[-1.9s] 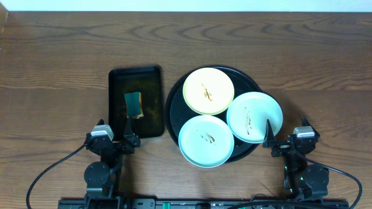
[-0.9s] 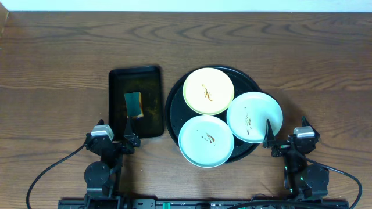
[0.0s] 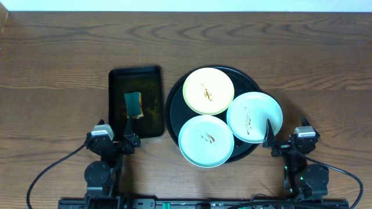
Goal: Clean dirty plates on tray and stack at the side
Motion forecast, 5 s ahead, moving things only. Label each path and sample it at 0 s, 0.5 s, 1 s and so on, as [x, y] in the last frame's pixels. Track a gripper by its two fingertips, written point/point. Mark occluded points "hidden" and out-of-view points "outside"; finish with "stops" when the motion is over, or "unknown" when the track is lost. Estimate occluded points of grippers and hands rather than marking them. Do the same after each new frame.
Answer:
robot's left gripper: [103, 122]/[129, 118] [105, 127]/[131, 121] [104, 125]/[132, 119] [105, 107]/[134, 100] [116, 103]/[139, 97] [123, 110]/[141, 105] [127, 108]/[141, 105] [136, 107]/[137, 107] [134, 106]/[135, 106] [134, 102]/[136, 101] [135, 102]/[136, 102]
robot's right gripper: [268, 120]/[300, 118] [267, 122]/[297, 122] [258, 117]/[287, 116] [257, 115]/[286, 112] [258, 115]/[287, 113] [258, 115]/[287, 113] [258, 115]/[287, 113] [258, 116]/[287, 113] [266, 112]/[297, 115] [275, 112]/[291, 116] [270, 117]/[276, 118]

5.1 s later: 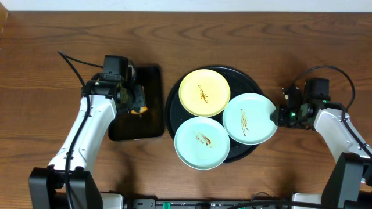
green and orange sponge: [137, 100] [136, 88] [135, 75] [133, 66] [130, 59] [128, 52] [127, 60] [138, 100] [145, 103] [198, 88] [249, 123]
robot's left gripper: [135, 102]/[136, 102] [136, 89]/[137, 89] [132, 77]/[133, 77] [129, 75]/[130, 75] [127, 64]/[128, 64] [123, 56]/[124, 56] [123, 67]/[124, 67] [135, 102]/[136, 101] [144, 104]/[145, 104] [197, 90]/[198, 90] [246, 123]/[247, 123]

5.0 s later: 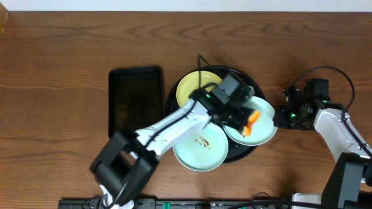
green and orange sponge: [249, 123] [252, 129] [242, 117] [244, 104] [244, 128] [250, 117] [250, 118] [251, 118] [249, 112] [243, 116] [236, 125]
light blue plate: [250, 121] [250, 122] [249, 119] [249, 122] [249, 125] [249, 124] [249, 123] [249, 123] [249, 123] [249, 126] [248, 130]
robot's left gripper: [246, 123]/[247, 123] [248, 129]/[249, 129] [239, 114]/[240, 114] [240, 103]/[241, 104] [238, 128]/[239, 129] [235, 113]/[236, 114] [245, 125]/[246, 125] [246, 114]/[247, 115] [244, 101]/[245, 102] [235, 110]/[236, 111] [229, 125]/[230, 126]

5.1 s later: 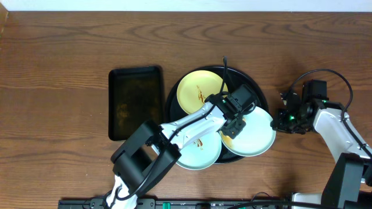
green and orange sponge: [235, 126] [234, 125] [193, 103] [170, 95] [152, 90] [148, 89] [148, 89] [148, 90] [147, 90] [147, 91] [145, 94]
light blue plate: [248, 131] [253, 116] [256, 108] [256, 101] [256, 95] [261, 94] [268, 99] [305, 103] [308, 105] [312, 108] [313, 109]
robot's left gripper: [230, 127]/[231, 128] [228, 121]/[229, 122] [188, 101]/[189, 101] [155, 92]/[156, 92] [144, 92]/[145, 91] [144, 92]/[145, 91] [144, 92]/[145, 92] [144, 92]/[145, 92] stops
robot's right gripper: [273, 125]/[273, 125] [278, 119]/[278, 119] [282, 107]/[282, 107] [287, 97]/[287, 97] [275, 89]/[275, 89] [278, 88]/[278, 88] [289, 94]/[289, 94] [342, 112]/[342, 112] [350, 117]/[350, 117] [334, 117]/[341, 124] [285, 107]/[292, 111]

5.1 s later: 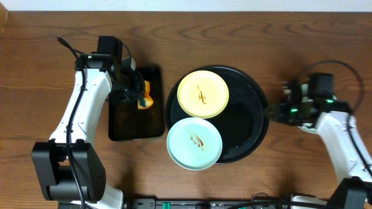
green and orange sponge: [145, 95] [143, 97] [141, 98] [141, 98] [137, 99] [139, 112] [143, 102] [178, 111] [221, 118] [235, 134] [233, 135]
yellow plate: [203, 94] [203, 94] [203, 94] [203, 94] [212, 87] [212, 83] stops
light blue plate: [194, 143] [195, 144] [197, 146] [202, 149] [221, 134] [228, 129] [229, 131] stops
robot's left gripper: [140, 98]/[141, 97] [137, 100]/[139, 99] [137, 100]/[139, 99] [137, 100]/[138, 99] [133, 100]/[134, 100] [137, 113]/[138, 113] [140, 103]/[141, 103] [177, 113]/[178, 113] [219, 120]/[220, 120] [237, 136]/[237, 136] [229, 133]/[230, 134]
robot's right gripper: [263, 112]/[270, 114] [223, 135]/[230, 134] [222, 143]/[226, 143] [226, 142]/[226, 142] [248, 122]/[248, 122] [254, 121]/[254, 121] [255, 124]/[255, 124] [256, 126]/[256, 126] stops

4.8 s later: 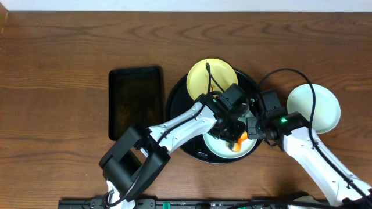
green and orange sponge: [238, 140] [226, 129] [230, 128] [237, 132] [234, 133] [230, 131] [217, 124] [214, 115] [228, 127] [218, 125] [205, 115]
robot's left gripper: [235, 139]/[236, 139] [223, 127]/[224, 128] [228, 124]/[228, 124] [234, 130]/[235, 131] [231, 131]/[232, 132] [227, 128]/[228, 129] [211, 122]/[212, 122] [209, 110]/[210, 110] [227, 128]/[228, 128] [209, 124]/[210, 124] [201, 113]/[203, 113]

